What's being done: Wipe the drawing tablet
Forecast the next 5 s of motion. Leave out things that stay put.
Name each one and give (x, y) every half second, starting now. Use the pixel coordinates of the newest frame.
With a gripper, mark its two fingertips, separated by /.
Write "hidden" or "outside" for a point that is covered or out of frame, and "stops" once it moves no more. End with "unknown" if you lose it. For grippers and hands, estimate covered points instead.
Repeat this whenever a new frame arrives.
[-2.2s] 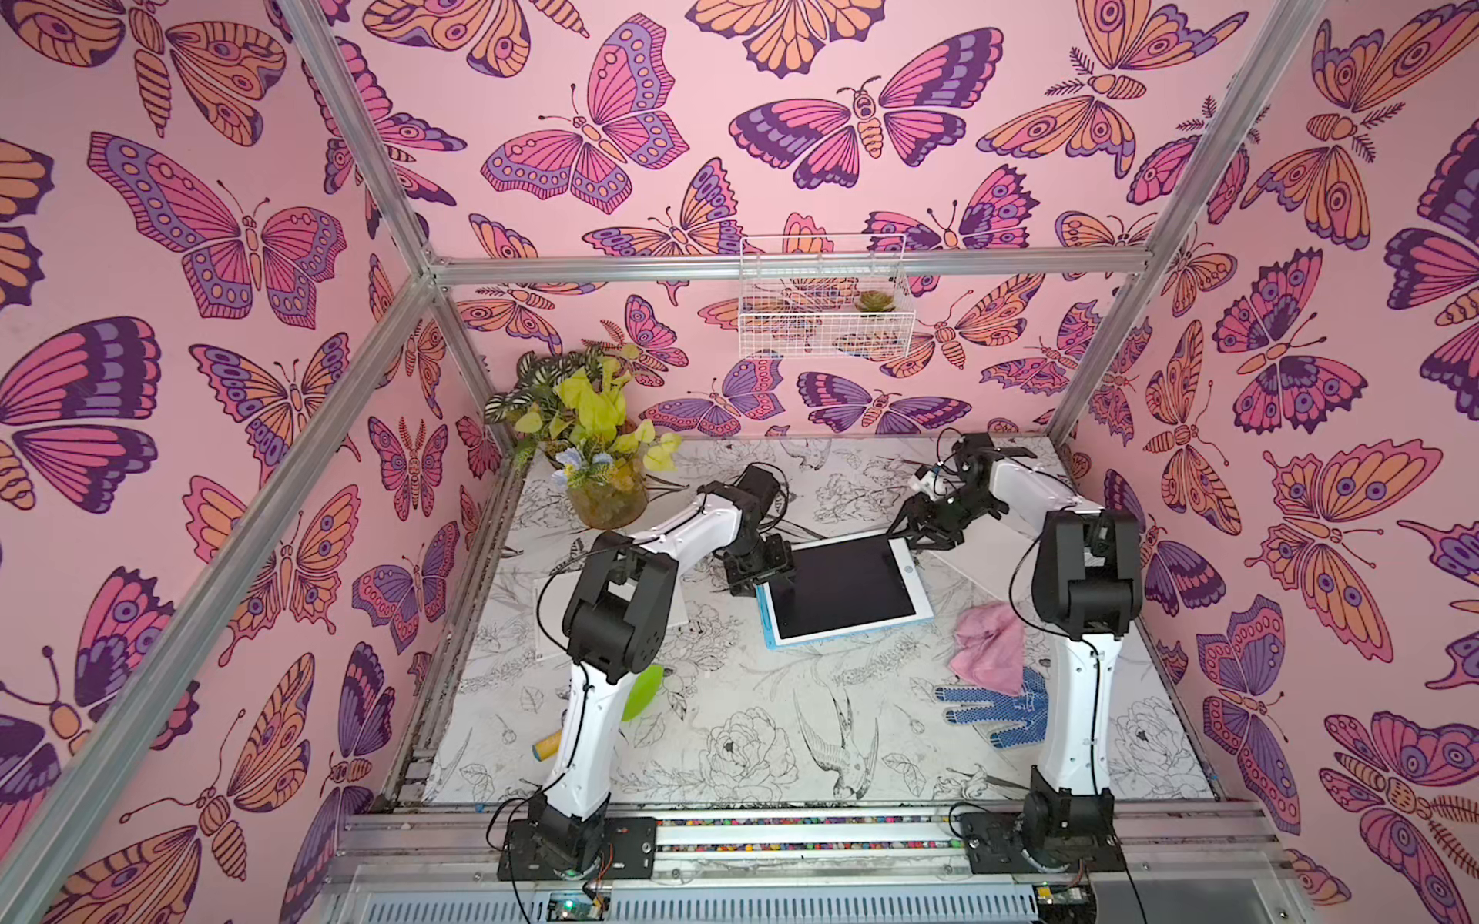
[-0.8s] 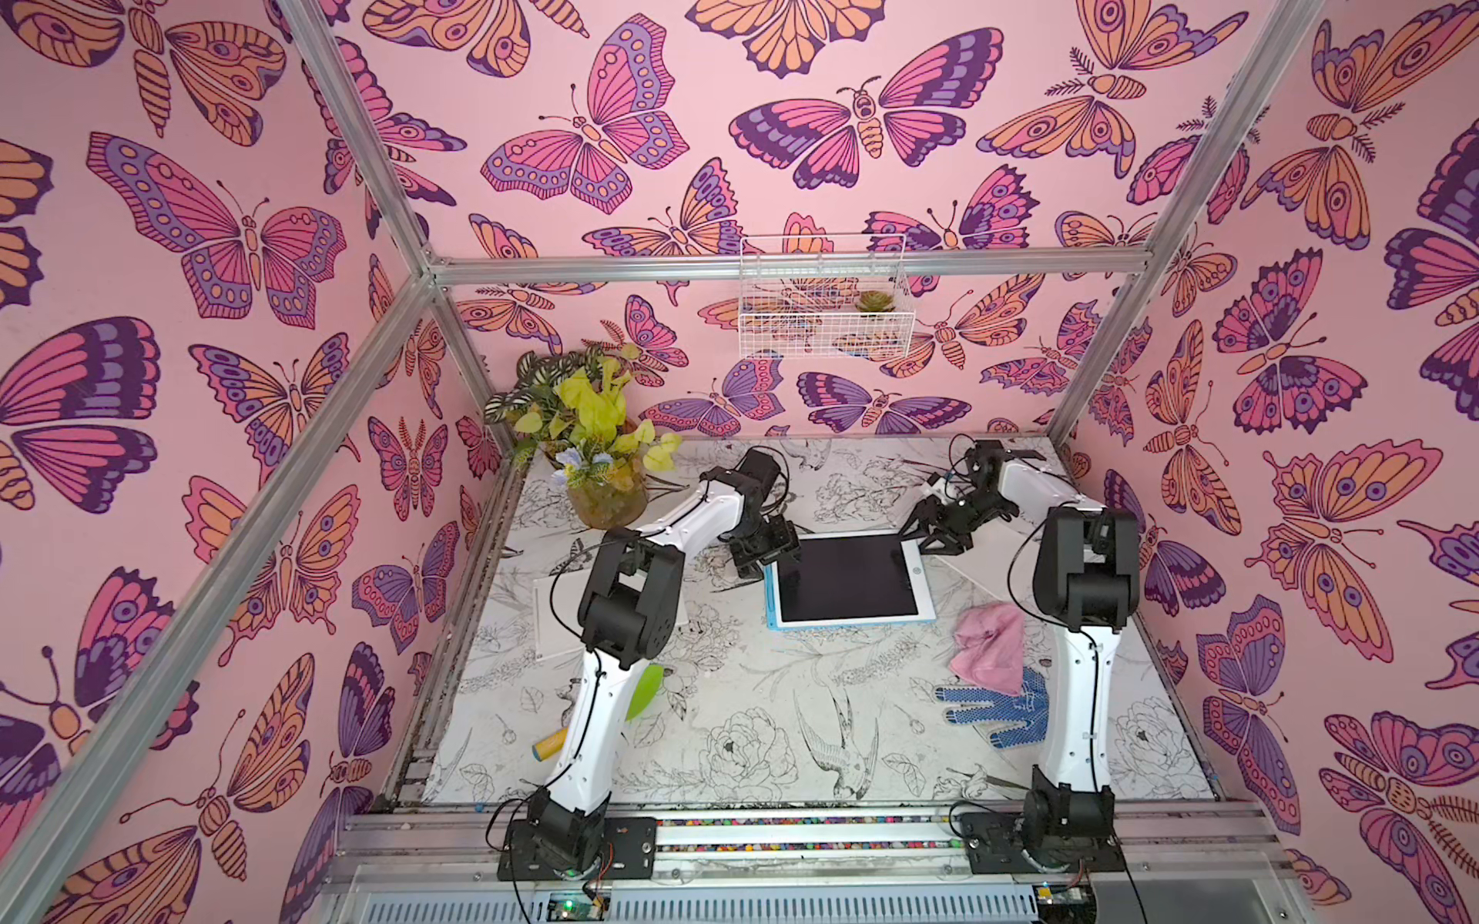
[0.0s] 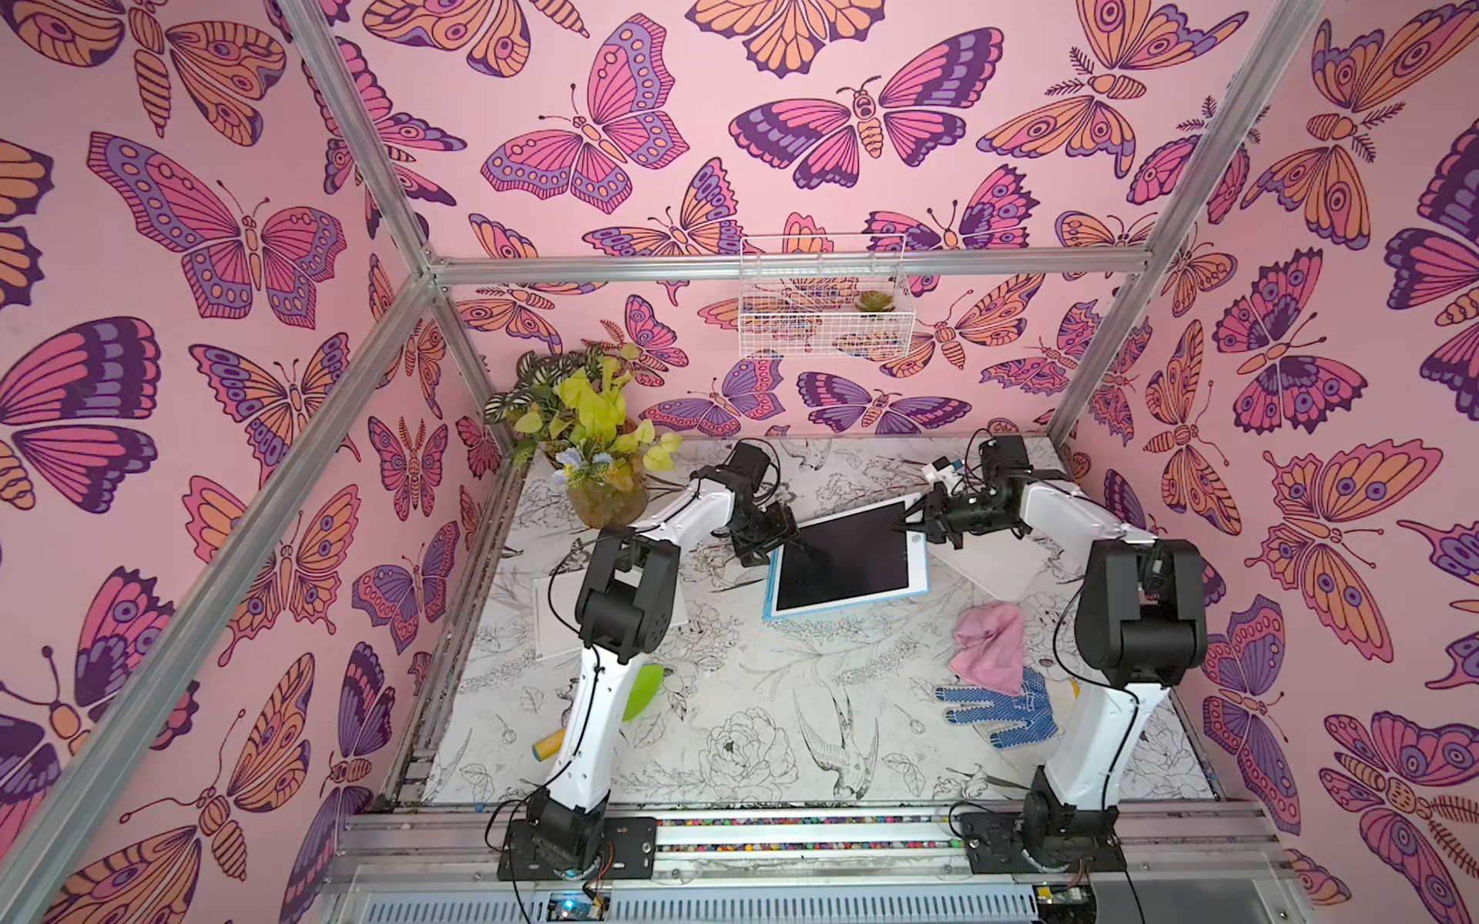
blue and white drawing tablet: (848, 559) (847, 535) (832, 511) (819, 515) (811, 486) (823, 453) (830, 434) (850, 432) (832, 557) (802, 626) (797, 626)
robot's left gripper: (773, 562)/(805, 545) (752, 560)/(785, 540) (758, 500)/(780, 467) (771, 497)/(775, 487) (762, 469)/(762, 468) (776, 431)/(776, 430) (788, 415)/(788, 414) (796, 466)/(794, 428) (725, 548)/(756, 520) (698, 626)/(736, 604) (704, 649)/(740, 626)
robot's right gripper: (890, 523)/(892, 526) (902, 492)/(904, 494) (847, 514)/(849, 511) (813, 530)/(814, 526) (830, 531)/(870, 485) (872, 505)/(894, 529) (862, 462)/(860, 473) (887, 456)/(887, 459) (883, 558)/(885, 560) (847, 612)/(849, 614) (848, 601)/(863, 607)

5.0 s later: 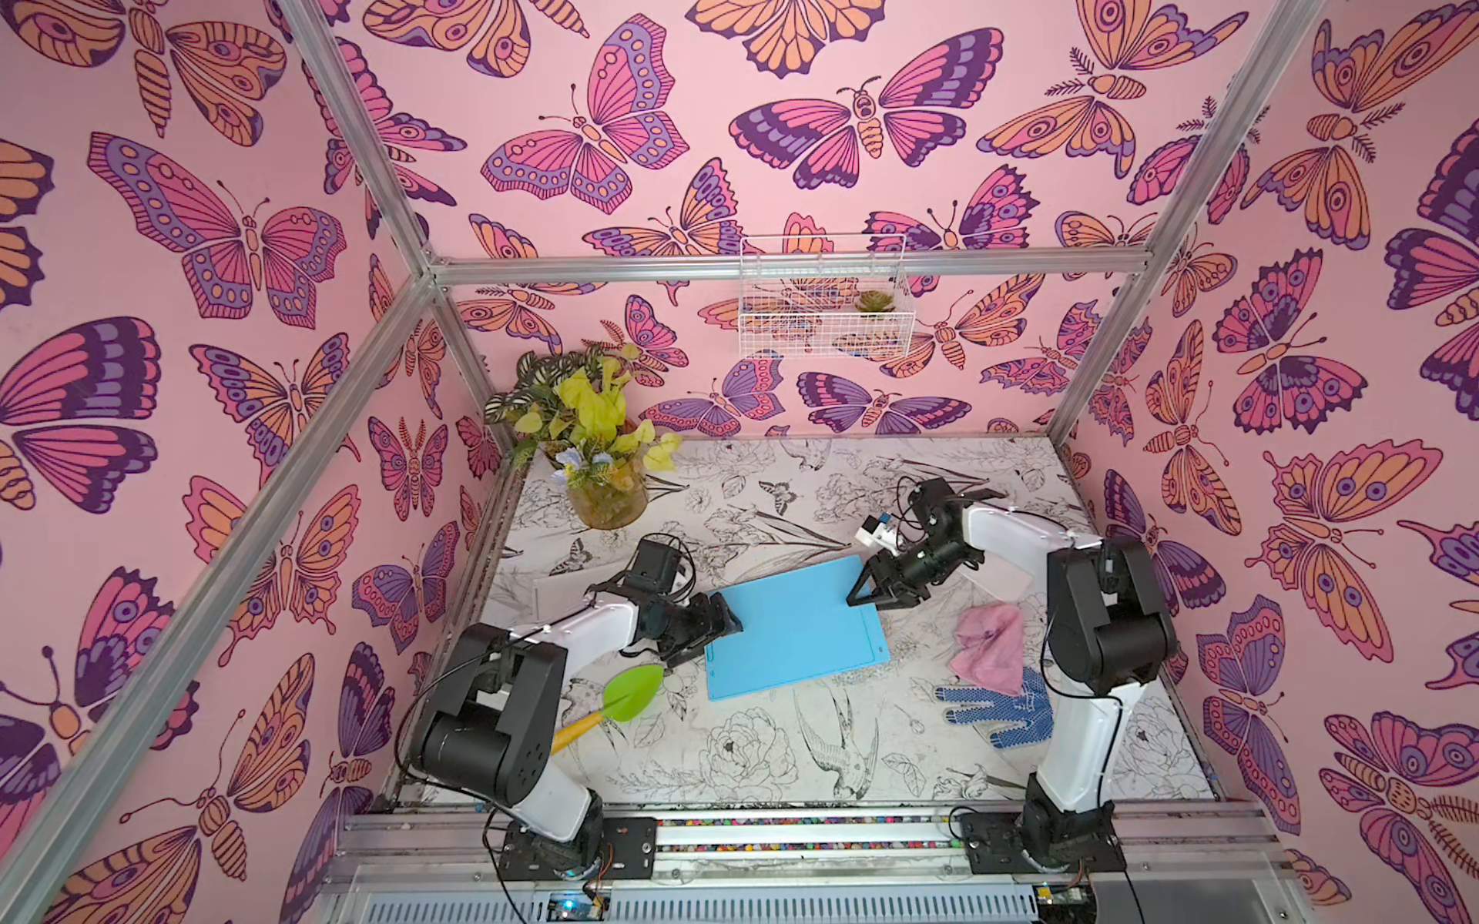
pink cloth: (989, 647) (989, 647) (989, 647) (988, 641) (934, 594) (862, 591) (832, 587) (825, 587) (807, 588) (815, 584) (841, 583)
robot's right gripper: (848, 601)/(863, 607) (954, 571)/(1003, 583) (983, 629)/(1018, 654) (980, 630)/(995, 642) (934, 582)/(939, 583) (867, 583)/(872, 582) (827, 580)/(844, 573) (795, 589)/(823, 577) (848, 571)/(853, 570) (807, 573)/(811, 572) (790, 581)/(794, 580)

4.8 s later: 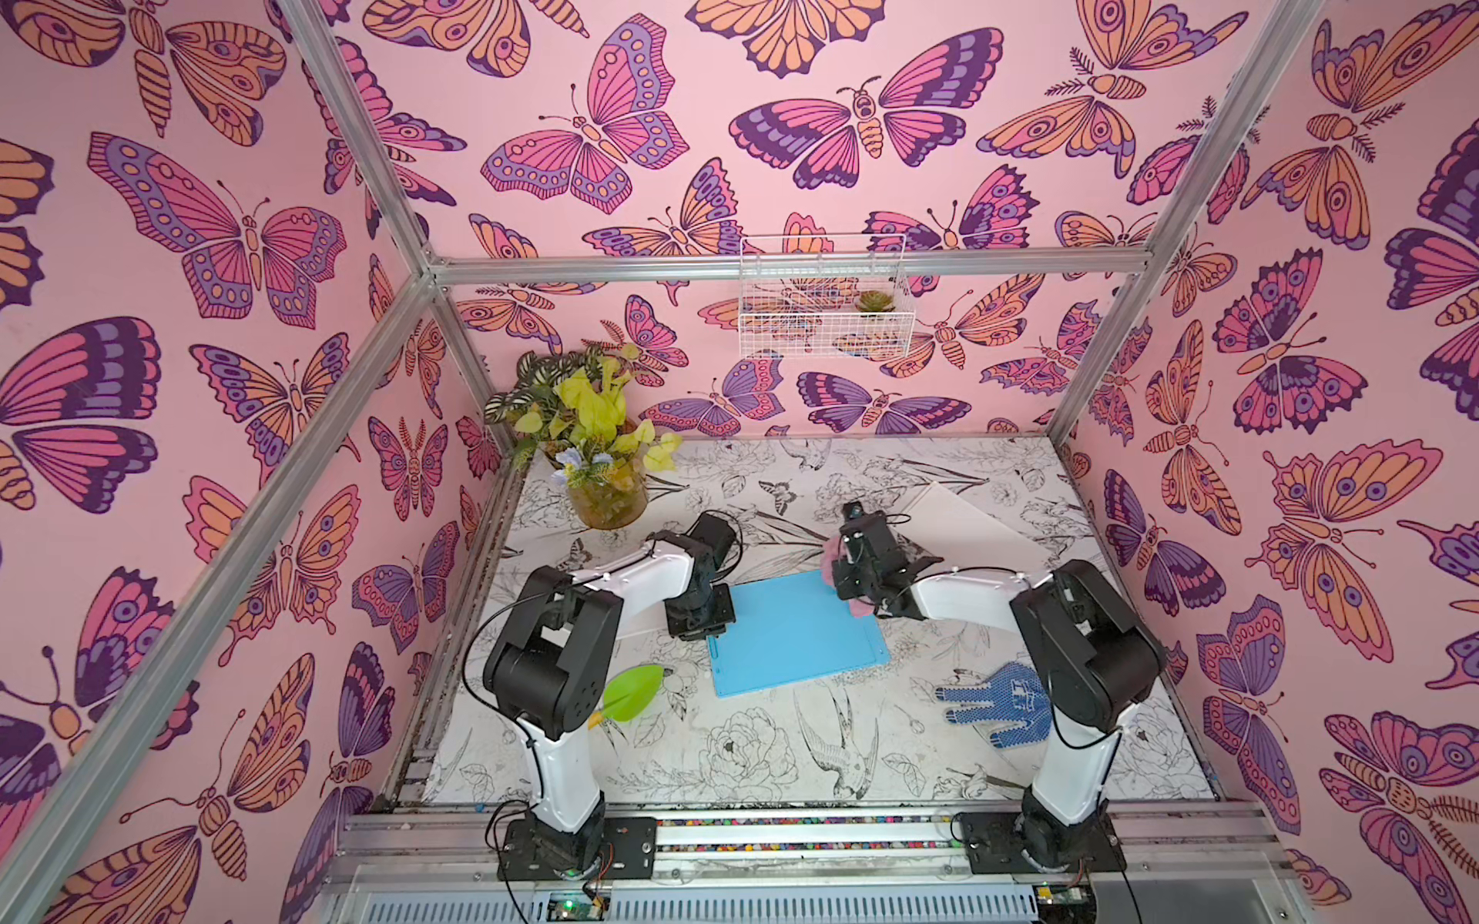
blue and white drawing tablet: (795, 628) (798, 628) (800, 628) (800, 628) (800, 628) (802, 626) (808, 624) (813, 624) (819, 622) (828, 618) (831, 613)
pink cloth: (855, 575) (819, 595) (822, 613) (856, 625) (872, 634) (876, 641) (863, 641) (837, 638) (777, 619) (779, 598) (786, 584)
robot's left gripper: (707, 637)/(717, 634) (709, 635)/(719, 633) (710, 636)/(720, 633) (710, 636)/(720, 633) (711, 636)/(721, 633) (712, 636)/(721, 633) (724, 633)/(733, 630) (727, 633)/(736, 630) stops
robot's right gripper: (845, 567)/(849, 566) (864, 568)/(869, 567) (875, 584)/(880, 583) (854, 613)/(859, 612) (834, 643)/(839, 642) (825, 651)/(829, 649) (839, 647)/(844, 645) (864, 623)/(869, 623) (843, 590)/(848, 590) (805, 579)/(809, 579) (769, 579)/(773, 578)

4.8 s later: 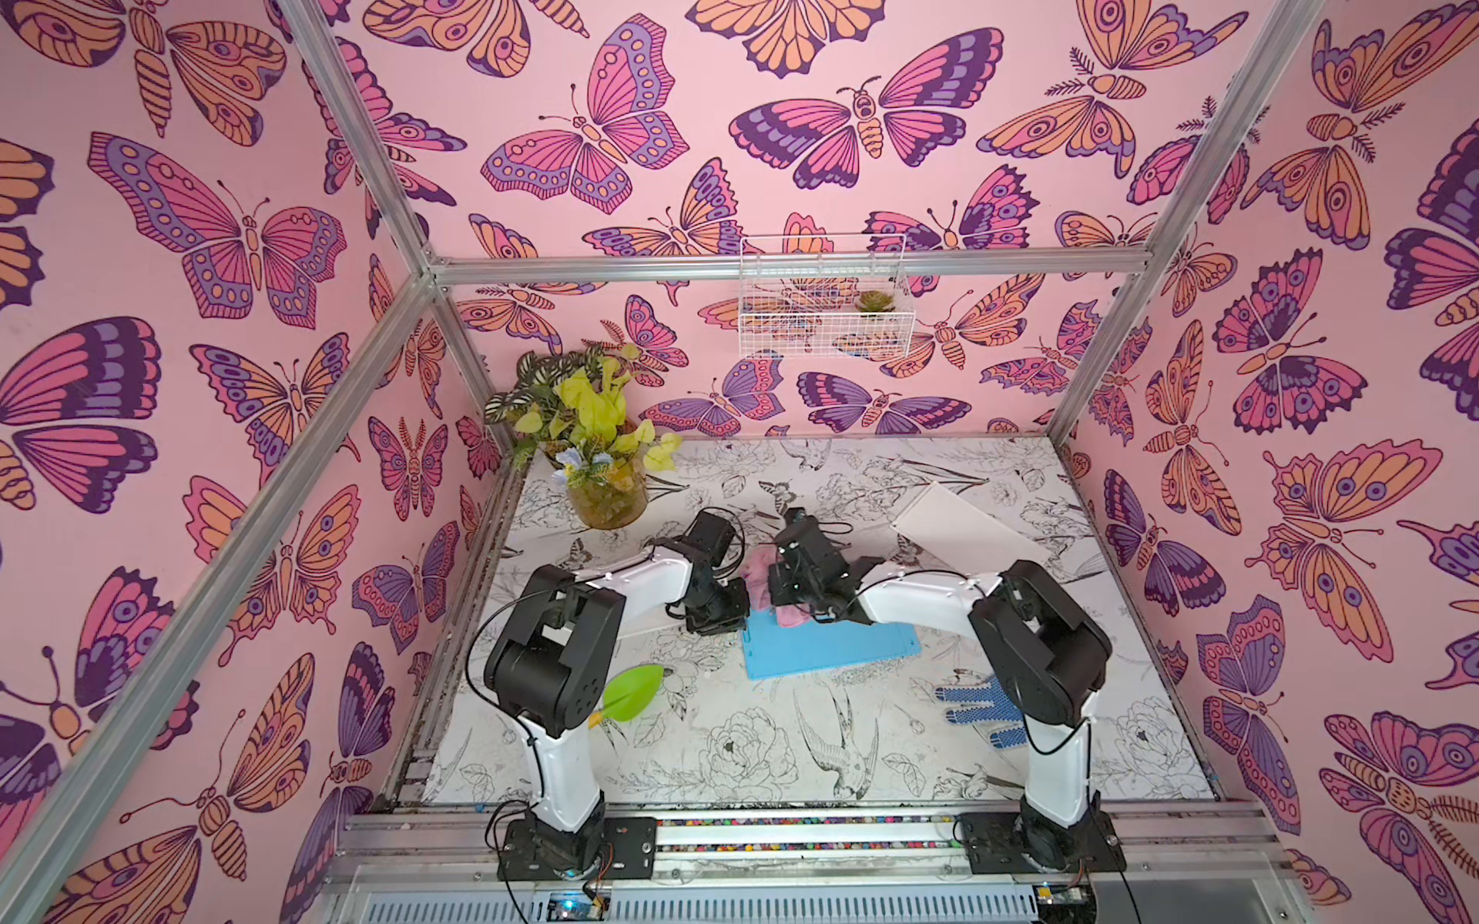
pink cloth: (779, 587) (794, 579) (787, 574) (805, 578) (830, 585) (855, 592) (848, 600) (833, 607) (811, 619) (783, 635) (756, 651)
robot's left gripper: (737, 629)/(745, 626) (737, 629)/(744, 627) (737, 629)/(743, 626) (741, 597)/(758, 590) (767, 572)/(791, 567) (770, 576)/(789, 577) (759, 598)/(773, 598) stops
robot's right gripper: (778, 576)/(782, 575) (784, 566)/(789, 566) (795, 565)/(799, 565) (831, 538)/(835, 538) (885, 540)/(890, 540) (848, 574)/(877, 570) (832, 579)/(875, 573) (839, 588)/(848, 586) (776, 632)/(781, 629) (773, 621)/(778, 619) (752, 649)/(757, 646)

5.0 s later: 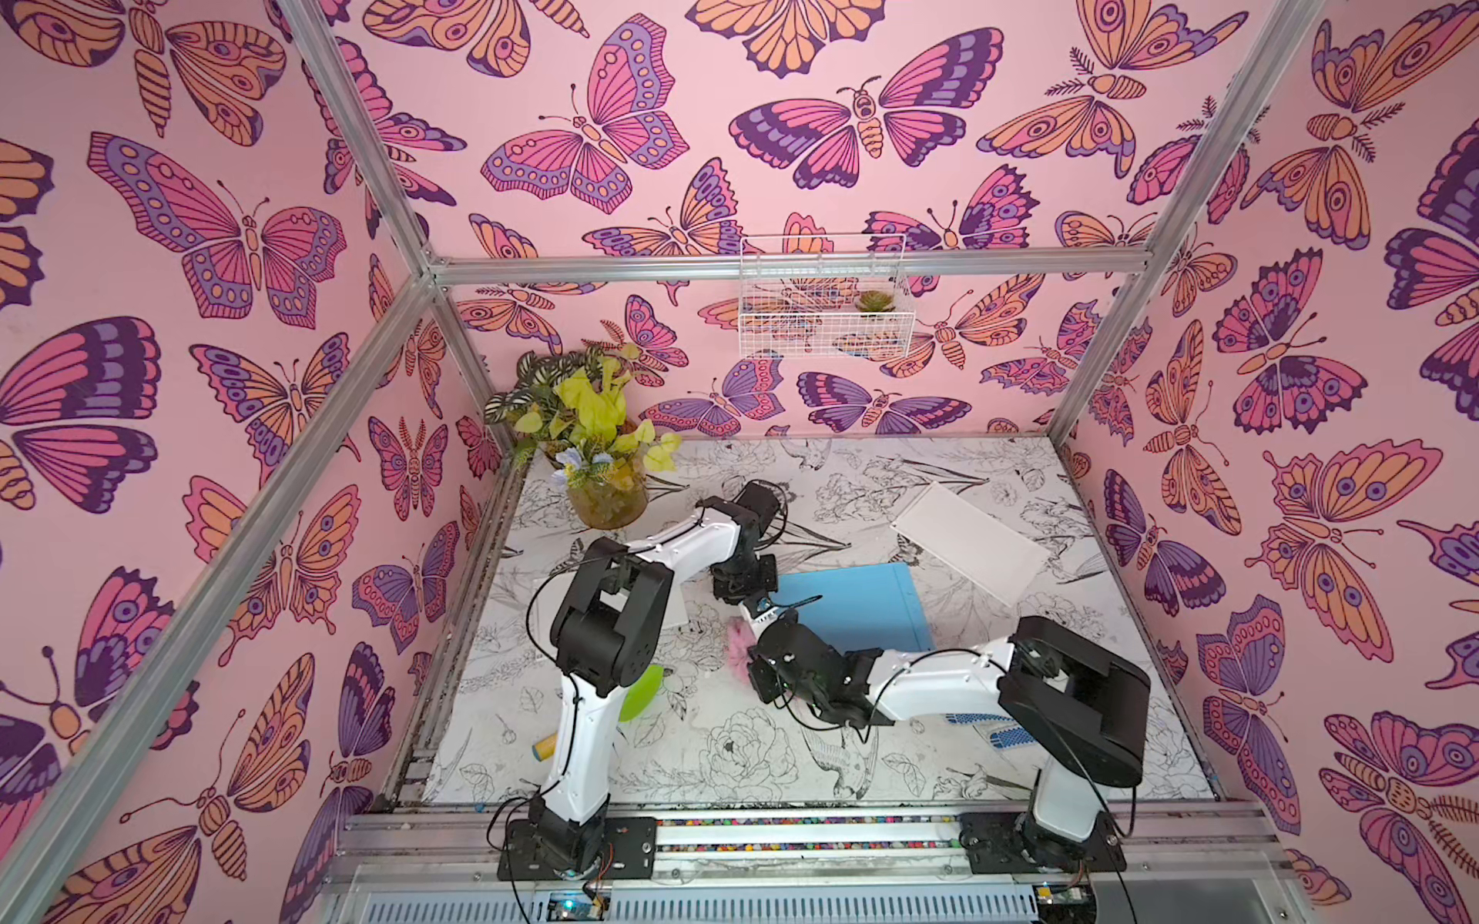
pink cloth: (756, 651) (824, 651) (892, 651) (922, 638) (973, 633) stops
robot's left gripper: (754, 606)/(764, 605) (754, 606)/(764, 605) (753, 606)/(763, 604) (735, 597)/(745, 595) (728, 596)/(745, 592) (718, 552)/(750, 539) (585, 577)/(642, 544) (535, 626)/(595, 608) (552, 579)/(607, 565) (560, 574)/(616, 564) (561, 571)/(616, 560)
robot's right gripper: (752, 649)/(757, 646) (761, 660)/(766, 657) (891, 643)/(898, 644) (928, 616)/(935, 617) (979, 617)/(986, 620) (976, 560)/(1037, 588) (1018, 566)/(1086, 592) (984, 589)/(1047, 598) (973, 558)/(1031, 567) stops

